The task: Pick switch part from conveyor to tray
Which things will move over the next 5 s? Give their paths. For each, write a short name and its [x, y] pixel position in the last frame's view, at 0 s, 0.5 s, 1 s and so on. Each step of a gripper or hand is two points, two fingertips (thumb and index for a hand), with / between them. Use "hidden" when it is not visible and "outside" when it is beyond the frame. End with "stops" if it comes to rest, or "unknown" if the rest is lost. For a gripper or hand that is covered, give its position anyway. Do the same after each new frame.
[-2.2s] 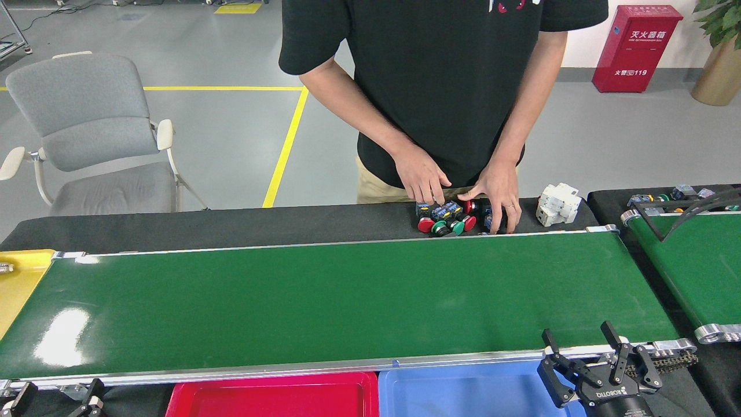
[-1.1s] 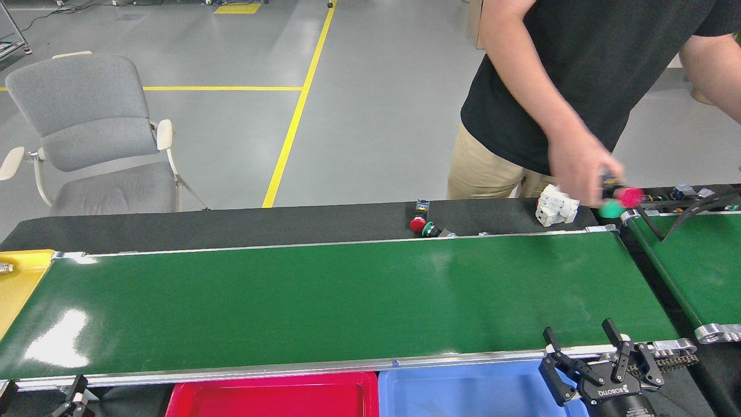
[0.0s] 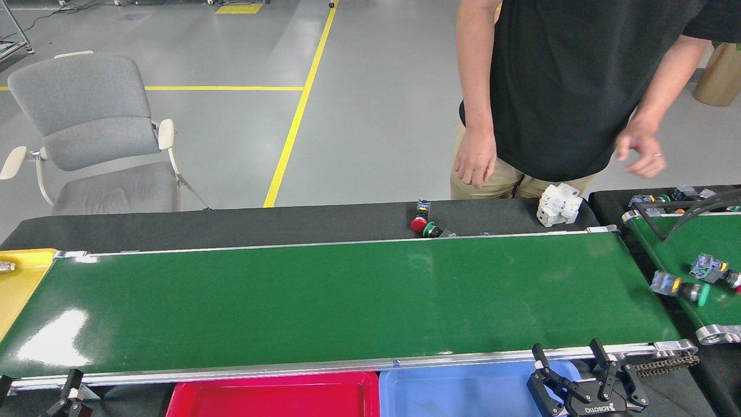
green push-button switch: [680, 287] [646, 314] [619, 317] [596, 319] [570, 321] [545, 323] [521, 324] [489, 321] [430, 345] [334, 409] [304, 412]
red push-button switch: [717, 273] [683, 288] [650, 315] [625, 318] [599, 320] [572, 322] [550, 326] [519, 324] [490, 322] hidden hidden
red push-button switch: hidden [731, 265] [709, 272] [662, 283] [621, 288] [587, 291] [566, 293] [541, 295] [515, 296] [488, 296] [456, 296]
green push-button switch: hidden hidden [729, 255] [704, 262] [663, 263] [623, 263] [604, 265] [580, 267] [555, 268] [530, 268] [499, 268]
white circuit breaker: [560, 200] [568, 190] [594, 168] hidden hidden [715, 276] [685, 281] [637, 297] [611, 298] [584, 299] [552, 299]
red push-button switch: [419, 215] [432, 217] [486, 195] [635, 133] hidden hidden [738, 268] [722, 273] [684, 282] [619, 293] [587, 292]
green push-button switch: [439, 231] [451, 231] [498, 209] [649, 145] hidden hidden hidden hidden hidden [728, 278] [685, 281]
red push-button switch: hidden hidden hidden [496, 233] [499, 233] [502, 234] hidden [522, 229] [561, 210] [673, 160] hidden
white circuit breaker: [556, 211] [556, 211] [556, 211] [557, 211] [561, 212] stops
green push-button switch: [648, 200] [648, 200] [648, 200] [650, 201] [653, 203] [657, 205] [662, 207] [663, 209] [665, 209] [666, 209] [660, 206]
hand on the left: [491, 171]/[478, 186] [450, 208]/[423, 218] [497, 197]/[482, 209] [650, 131]/[637, 150] [703, 160]/[705, 178] [706, 206]/[718, 218] [542, 232]/[505, 237] [531, 225]/[510, 227] [567, 200]/[553, 215] [688, 169]/[679, 194] [699, 231]/[699, 251]
hand on the right: [621, 158]/[630, 170] [556, 175]/[582, 208] [577, 156]/[604, 188] [702, 130]/[683, 164] outside outside [720, 202]/[735, 199] [707, 203]/[731, 202] [704, 187]/[722, 196] [729, 146]/[706, 171] outside
robot's left gripper: [13, 380]/[78, 375] [17, 383]/[81, 379] [27, 385]/[89, 384] [24, 384]/[86, 382] [27, 382]/[89, 381] [28, 381]/[90, 379] [36, 380]/[96, 378] [33, 380]/[94, 379] [33, 382]/[94, 381] [35, 375]/[94, 374] [38, 379]/[97, 379]
robot's right gripper: [594, 341]/[541, 346] [593, 340]/[540, 346] [601, 340]/[547, 346] [650, 358]/[593, 355] [635, 341]/[582, 339] [598, 334]/[548, 339] [559, 320]/[514, 329] [513, 318]/[512, 318] [435, 334]/[429, 342] [397, 358]/[369, 405] [613, 371]/[561, 371]

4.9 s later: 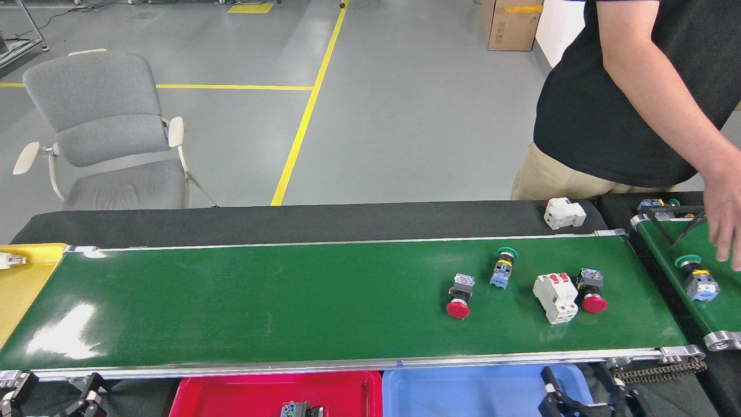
green push-button switch: [303, 412] [308, 411] [310, 410] [305, 412] [299, 414] [301, 413] [305, 410] [322, 406] [332, 403] [320, 407] [308, 411]
red push-button switch: [460, 295] [444, 298] [418, 298] [386, 298] [352, 299] [328, 300] [307, 298] [304, 322] [310, 349] hidden [250, 399]
green push-button switch: [502, 268] [489, 270] [465, 271] [434, 270] [401, 270] [378, 271] [358, 270] [356, 268] [347, 267] [306, 269] [257, 276]
white circuit breaker: [556, 298] [540, 301] [514, 302] [500, 329] [524, 405] [528, 413] [537, 413] hidden hidden hidden [537, 414]
red push-button switch: [591, 291] [577, 294] [552, 295] [519, 293] [485, 291] [461, 292] [439, 294] [433, 295] [413, 315] [379, 343] hidden
green push-button switch: [697, 278] [648, 291] [621, 295] [587, 291] [552, 288] [528, 290] [507, 291] [504, 299] [493, 305] [451, 299] [403, 296]
red push-button switch: hidden [728, 295] [686, 327] [654, 338] [614, 332] [588, 334] [566, 337] [559, 348] [546, 355] [503, 349] [452, 344]
white circuit breaker: [564, 213] [573, 216] [577, 218] [711, 195] [696, 285] [627, 276] [586, 274] [584, 287] [578, 294] [536, 287] [486, 280]
green push-button switch: hidden hidden hidden hidden [730, 252] [709, 258] [665, 273] [648, 297] [638, 308] [593, 298] [541, 288]
red push-button switch: hidden hidden hidden hidden [736, 280] [718, 287] [680, 308] [670, 339] [663, 352] [615, 339] [562, 327]
green push-button switch: [658, 205] [668, 209] [671, 211] [661, 206] [652, 211] [650, 206] hidden hidden hidden hidden [619, 299]
hand on the left: [732, 246]/[736, 269] [597, 186]/[586, 198] [580, 229]/[562, 232] [710, 179]/[682, 199] [687, 165]/[675, 177] [672, 199]/[656, 207] [707, 205]/[706, 218] [729, 206]/[736, 222] [676, 207]/[675, 221] [590, 210]/[578, 220] [563, 206]/[552, 217]
hand on the right: outside outside [661, 198]/[681, 210] [666, 188]/[677, 202] [674, 162]/[673, 177] [691, 198]/[715, 202] outside outside outside outside [709, 205]/[723, 209]
robot's left gripper: [39, 379]/[98, 379] [74, 366]/[130, 372] [154, 337]/[203, 353] [166, 329]/[215, 346] [242, 323]/[287, 348] [287, 308]/[330, 330] [289, 294]/[328, 312] [311, 289]/[315, 291] [285, 372]/[323, 408] [156, 350]/[207, 363] [143, 359]/[193, 370]
robot's right gripper: [578, 358]/[531, 365] [607, 341]/[553, 342] [512, 298]/[504, 299] [500, 337]/[494, 340] [556, 356]/[514, 380] [565, 343]/[515, 351] [489, 305]/[442, 318] [452, 291]/[411, 300] [436, 288]/[435, 288] [376, 355]/[343, 402] [473, 326]/[431, 352]

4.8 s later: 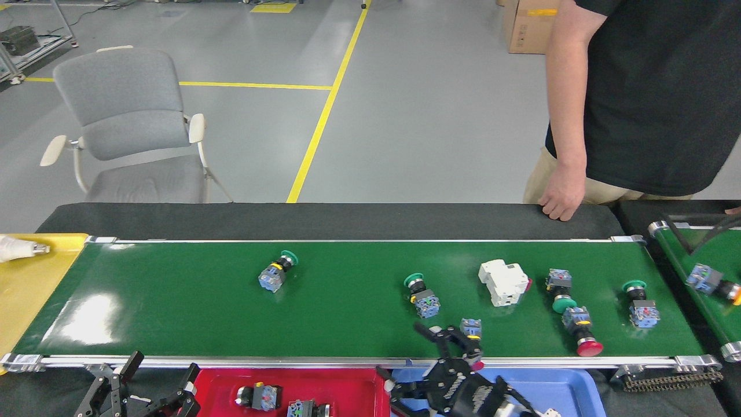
green push-button switch: [308, 411] hidden hidden hidden [284, 415] [288, 414] stops
red push-button switch: [259, 396] [231, 406] [212, 413] [215, 411] [223, 408] [229, 404] [235, 401] stops
green push-button switch: [277, 271] [215, 287] [165, 298] [152, 303] [170, 312] [229, 378] [253, 408] [251, 413] [251, 413] [252, 412] [257, 410]
white circuit breaker: [548, 415] [515, 412] [492, 410] [496, 410] [511, 411] [525, 411] [531, 413] stops
green push-button switch: [421, 295] [364, 298] [317, 301] [296, 303] [283, 303] [269, 302] [250, 301] [220, 305] [193, 307] [169, 307] [149, 305]
red push-button switch: [471, 344] [414, 343] [366, 343] [343, 346] [325, 347] [308, 347] [285, 348] [252, 352] [228, 355] [218, 356] [226, 369]
white circuit breaker: [505, 281] [446, 277] [398, 275] [379, 278] [367, 281] [355, 282] [338, 283] [308, 286] [283, 287] [259, 288] [239, 288]
green push-button switch: [560, 291] [500, 282] [452, 276] [432, 279] [420, 284] [406, 288] [387, 290] [357, 292] [332, 293] [307, 294] [286, 294]
red push-button switch: [581, 331] [521, 320] [472, 313] [455, 314] [453, 307] [358, 373] [336, 393] stops
green push-button switch: [640, 303] [576, 288] [525, 279] [507, 282] [496, 288] [485, 296] [467, 300] [437, 302] [411, 303] [386, 304] [364, 305]
yellow push-button switch: [714, 284] [636, 282] [574, 283] [556, 288] [546, 297] [535, 307] [518, 313] [488, 313] [463, 314] [440, 316] [392, 346]
red push-button switch: hidden hidden [604, 253] [565, 269] [556, 277] [547, 286] [533, 292] [503, 293] [478, 293] [456, 293] [436, 294]
hand on the left: [577, 210]/[565, 220] [536, 199]/[525, 210] [507, 192]/[498, 203] [511, 193]/[502, 204] [526, 197]/[516, 207] [543, 202]/[533, 211] [555, 204]/[545, 214] [552, 203]/[541, 213] [550, 203]/[539, 212] [551, 203]/[541, 213] [556, 205]/[546, 214]
hand on the right: [726, 212]/[738, 215] [674, 191]/[694, 196] [638, 176]/[665, 183] [643, 179]/[669, 186] [661, 188]/[687, 195] [687, 194]/[712, 204] [702, 202]/[727, 210] [697, 199]/[723, 209] [695, 197]/[720, 207] [696, 198]/[722, 208] [702, 202]/[726, 211]
robot's left gripper: [146, 355]/[197, 367] [118, 346]/[169, 354] [115, 309]/[162, 313] [128, 301]/[157, 302] [163, 304]/[165, 304] [189, 388]/[230, 416] [133, 403]/[184, 415] [161, 391]/[211, 403] [196, 358]/[244, 373] [207, 336]/[228, 340] [227, 373]/[241, 379]
robot's right gripper: [411, 329]/[375, 370] [535, 345]/[487, 359] [506, 312]/[458, 324] [463, 299]/[446, 304] [459, 303]/[455, 304] [365, 336]/[329, 376] [366, 344]/[327, 388] [552, 355]/[500, 363] [493, 318]/[447, 331] [452, 316]/[447, 318] [407, 332]/[402, 335]

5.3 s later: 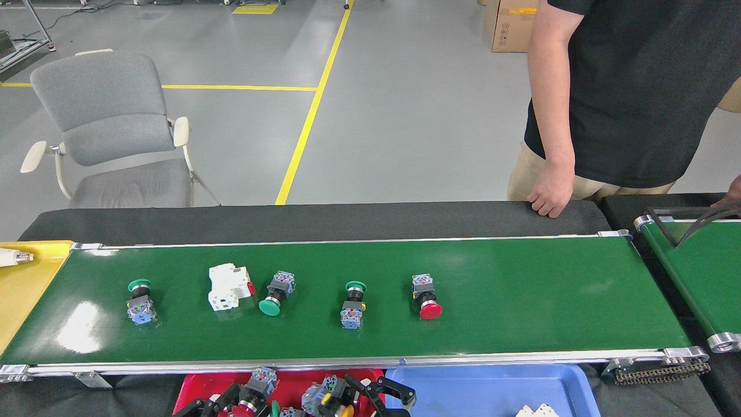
red push-button switch: [241, 400] [234, 403] [217, 411] [208, 415] [204, 416] [206, 414] [211, 413] [219, 410] stops
white circuit breaker: [537, 414] [534, 412] [506, 409] [492, 405] [488, 403] [489, 404] [494, 405] [506, 408] [518, 409] stops
green push-button switch: [140, 302] [105, 309] [43, 332] [1, 357] hidden hidden hidden hidden hidden hidden hidden
red push-button switch: [254, 393] [271, 394] [255, 402] [243, 408] [239, 409] [241, 408] [246, 406] [255, 402] [263, 398] stops
white circuit breaker: [230, 286] [195, 291] [140, 308] [92, 323] [56, 330] [58, 318] [145, 307] [319, 334] [414, 393] [427, 412] [425, 412]
green push-button switch: [277, 293] [242, 296] [190, 310] [144, 324] [108, 332] [101, 330] [99, 325] [100, 318] [87, 312] [63, 313] [31, 318]
red push-button switch: [344, 390] [341, 393] [322, 397] [310, 401] [307, 401] [309, 399] [313, 398] [322, 396] [330, 395] stops
green push-button switch: [353, 305] [319, 308] [268, 316] [224, 327] [189, 333] [167, 335] [145, 336] [129, 333] [113, 329] [88, 331] [56, 335]
yellow push-button switch: [326, 402] [317, 411] [298, 414] [286, 416] [281, 416] [283, 415] [288, 415] [297, 414] [304, 412] stops
red push-button switch: [426, 297] [393, 298] [344, 301] [302, 307] [267, 313] [246, 315] [225, 317] [209, 316] [193, 314] [167, 316] [136, 320]
hand on the left: [564, 207]/[553, 217] [556, 205]/[545, 214] [526, 197]/[516, 207] [505, 192]/[495, 203] [498, 191]/[489, 202] [501, 192]/[491, 202] [507, 193]/[497, 203] [521, 196]/[511, 206] [534, 199]/[523, 209] stops
hand on the right: [711, 207]/[734, 215] [701, 202]/[726, 211] [663, 187]/[688, 195] [634, 176]/[661, 183] [627, 174]/[653, 181] [629, 175]/[656, 182] [636, 178]/[663, 185] [654, 185]/[681, 192] [670, 191]/[697, 199] stops
robot's left gripper: [228, 391]/outside [83, 406]/[141, 406] [66, 384]/[123, 378] [42, 367]/[98, 357] [18, 352]/[73, 339] [41, 336]/[48, 334] [126, 298]/[132, 298] [321, 337]/[331, 343] [378, 385]/outside [178, 340]/[228, 343] [44, 408]/[106, 404]
robot's right gripper: [361, 374]/outside [467, 346]/[420, 371] [567, 356]/[514, 363] [564, 351]/[512, 360] [560, 349]/[509, 358] [554, 349]/[505, 359] [556, 349]/[506, 359] [581, 345]/[528, 352] [604, 344]/[551, 348] stops

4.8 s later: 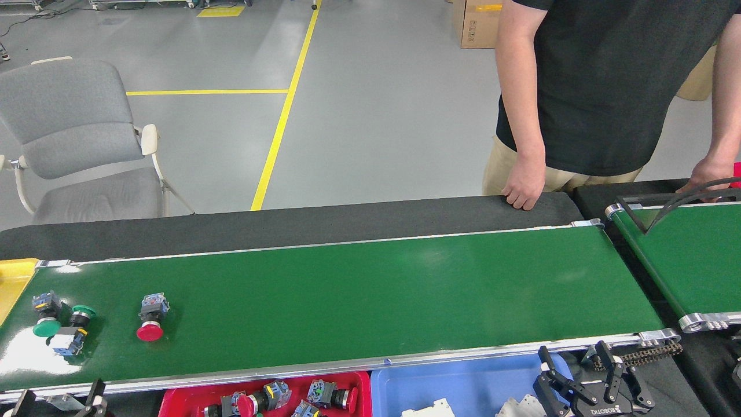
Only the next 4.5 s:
red push-button switch: [227, 407] [219, 410] [212, 413] [207, 414] [212, 413] [214, 412] [216, 412] [221, 410] [227, 407] [230, 405]
white circuit breaker: [521, 410] [514, 408] [503, 405] [498, 402] [502, 404] [505, 405] [509, 406] [515, 409] [521, 411] [523, 412]
red push-button switch: [265, 398] [257, 402] [247, 406] [242, 406] [247, 405] [249, 404] hidden hidden hidden hidden
white circuit breaker: [428, 412] [421, 411] [413, 410] [407, 409] [412, 409] [415, 410] [417, 411] [422, 412] [427, 413] [431, 414]
green push-button switch: [47, 314] [8, 324] hidden hidden hidden hidden hidden hidden hidden hidden
red push-button switch: [332, 395] [325, 397] [315, 399] [310, 399] [315, 398] [318, 398] [320, 398] [326, 397] [332, 395] [335, 394]
green push-button switch: [73, 331] [31, 341] [2, 346] hidden hidden hidden hidden hidden hidden hidden
yellow push-button switch: [308, 412] [300, 414] [290, 415] [285, 415] [290, 415] [292, 415] [295, 415] [301, 414] [307, 413] [309, 412]
red push-button switch: [152, 317] [113, 325] [67, 338] [38, 342] [99, 358] [214, 400] [271, 399] [277, 396] [283, 393] [287, 392]
hand on the left: [538, 200]/[528, 210] [529, 198]/[517, 207] [512, 194]/[502, 203] [502, 191]/[493, 202] [509, 190]/[499, 201] [497, 170]/[487, 181] [434, 142]/[426, 151] [361, 141]/[355, 150] [244, 165]/[232, 175] [132, 189]/[111, 199]
hand on the right: [676, 192]/[703, 200] [664, 189]/[691, 195] [643, 180]/[670, 187] [632, 176]/[658, 183] [640, 179]/[667, 186] [648, 181]/[674, 189] [599, 159]/[617, 166] [484, 151]/[493, 157] [394, 180]/[402, 187] [364, 189]/[370, 197]
robot's left gripper: [37, 396]/[100, 388] [44, 386]/[104, 383] [38, 353]/[93, 346] [41, 340]/[56, 336] [105, 338]/[119, 338] [169, 401]/outside outside outside outside outside
robot's right gripper: [601, 344]/[548, 348] [600, 343]/[546, 347] [594, 324]/[542, 328] [580, 316]/[530, 321] [584, 311]/[533, 317] [593, 309]/[542, 315] [591, 325]/[540, 332] [589, 339]/[538, 348] [587, 339]/[537, 349] [588, 351]/[537, 359]

